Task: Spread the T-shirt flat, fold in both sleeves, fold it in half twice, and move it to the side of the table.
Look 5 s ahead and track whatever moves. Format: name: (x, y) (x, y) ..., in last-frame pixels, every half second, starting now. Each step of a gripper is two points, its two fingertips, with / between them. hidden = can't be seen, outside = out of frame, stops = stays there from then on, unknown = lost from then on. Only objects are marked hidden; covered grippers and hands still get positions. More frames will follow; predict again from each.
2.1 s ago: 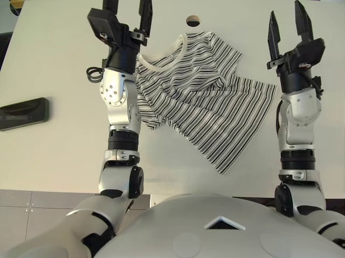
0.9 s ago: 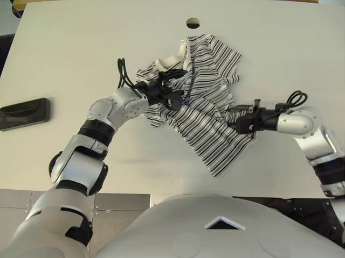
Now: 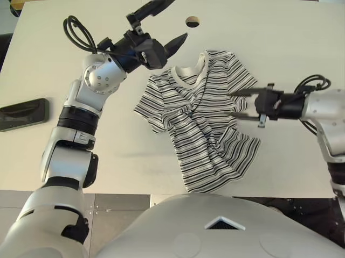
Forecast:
black and white striped T-shirt: (203, 118) (198, 115) (203, 112) (207, 110) (208, 109) (208, 109) (208, 109) (208, 109) (209, 109) stops
left gripper: (177, 0)/(188, 33) (147, 57)/(148, 76) (136, 31)/(143, 44) (124, 5)/(137, 12) (128, 35)/(139, 39) (135, 79)/(143, 79) (141, 84)/(147, 84) (143, 82)/(147, 82) (153, 80)/(157, 81) (170, 79)/(174, 80) (172, 65)/(178, 69)
right gripper: (228, 94)/(225, 113) (239, 59)/(231, 73) (258, 39)/(246, 54) (277, 18)/(262, 34) (278, 15)/(262, 31) (274, 16)/(258, 33) (272, 19)/(257, 35) (272, 21)/(258, 37) (276, 25)/(261, 40) (280, 31)/(265, 45) (280, 42)/(268, 53)

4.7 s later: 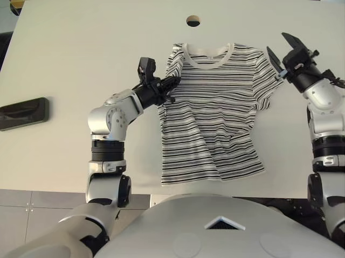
left gripper: (177, 78)/(181, 79) (168, 57)/(176, 63) (159, 36)/(172, 46) (149, 15)/(167, 30) (164, 73)/(171, 91) (175, 108)/(174, 122) (166, 127)/(162, 139) (152, 144)/(146, 155) (144, 157)/(136, 168) (157, 159)/(150, 170) (169, 162)/(162, 173)
right gripper: (282, 33)/(267, 46) (279, 48)/(268, 58) (277, 64)/(270, 70) (274, 80)/(272, 82) (263, 71)/(260, 73) (231, 72)/(228, 74) (238, 96)/(236, 101) (256, 125)/(255, 134) (268, 149)/(269, 161) (255, 154)/(258, 167) (244, 159)/(249, 173)

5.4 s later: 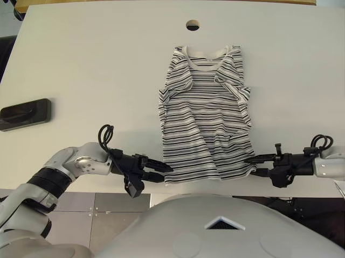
black and white striped T-shirt: (207, 115) (207, 115) (205, 128) (203, 127) (200, 105) (198, 93) (198, 95) (198, 96) (200, 112) (208, 112) (219, 107)
left gripper: (174, 170)/(169, 180) (173, 175)/(171, 178) (160, 184)/(158, 188) (150, 163)/(149, 168) (146, 99)/(147, 103) (137, 59)/(140, 62) (129, 43)/(135, 48) (153, 78)/(151, 84) (171, 74)/(168, 81) (181, 50)/(180, 58) (188, 25)/(189, 34)
right gripper: (243, 161)/(249, 173) (243, 169)/(247, 174) (260, 174)/(265, 180) (267, 154)/(269, 160) (256, 96)/(255, 100) (253, 56)/(249, 60) (252, 42)/(246, 49) (226, 77)/(225, 85) (212, 125)/(215, 133) (216, 116)/(218, 123) (223, 92)/(223, 100)

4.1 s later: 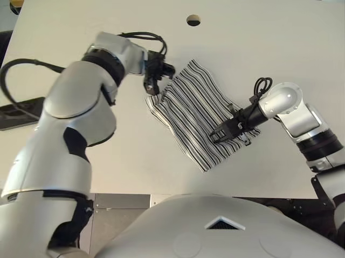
black and white striped T-shirt: (200, 116) (210, 111) (221, 106) (229, 102) (228, 102) (227, 102) (227, 102) (227, 102) (227, 102) (219, 124) (218, 142)
left gripper: (175, 70)/(172, 77) (182, 45)/(182, 53) (190, 20)/(191, 29) (193, 12)/(196, 23) (182, 75)/(179, 87) (183, 115)/(177, 127) (199, 117)/(193, 128) (204, 116)/(200, 123) (202, 115)/(200, 119) (193, 138)/(190, 142) (183, 155)/(181, 160)
right gripper: (210, 135)/(213, 142) (217, 111)/(219, 118) (225, 87)/(224, 95) (236, 73)/(235, 83) (265, 102)/(262, 116) (274, 122)/(273, 137) (257, 126)/(259, 139) (248, 124)/(251, 134) (245, 126)/(249, 130) (243, 145)/(248, 152) (248, 157)/(252, 166)

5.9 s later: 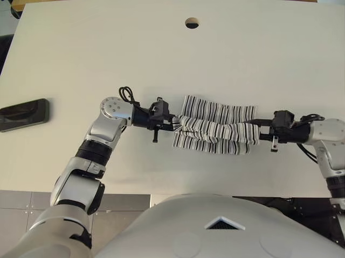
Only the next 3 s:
black and white striped T-shirt: (216, 126) (216, 126) (215, 126) (215, 126) (239, 120) (279, 111) (319, 102)
left gripper: (182, 119)/(182, 127) (178, 104)/(180, 111) (173, 84)/(176, 90) (167, 62)/(172, 69) (161, 51)/(167, 57) (154, 46)/(161, 50) (147, 41)/(155, 44)
right gripper: (244, 123)/(245, 135) (250, 110)/(240, 120) (235, 109)/(226, 120) (214, 111)/(210, 122) outside outside outside

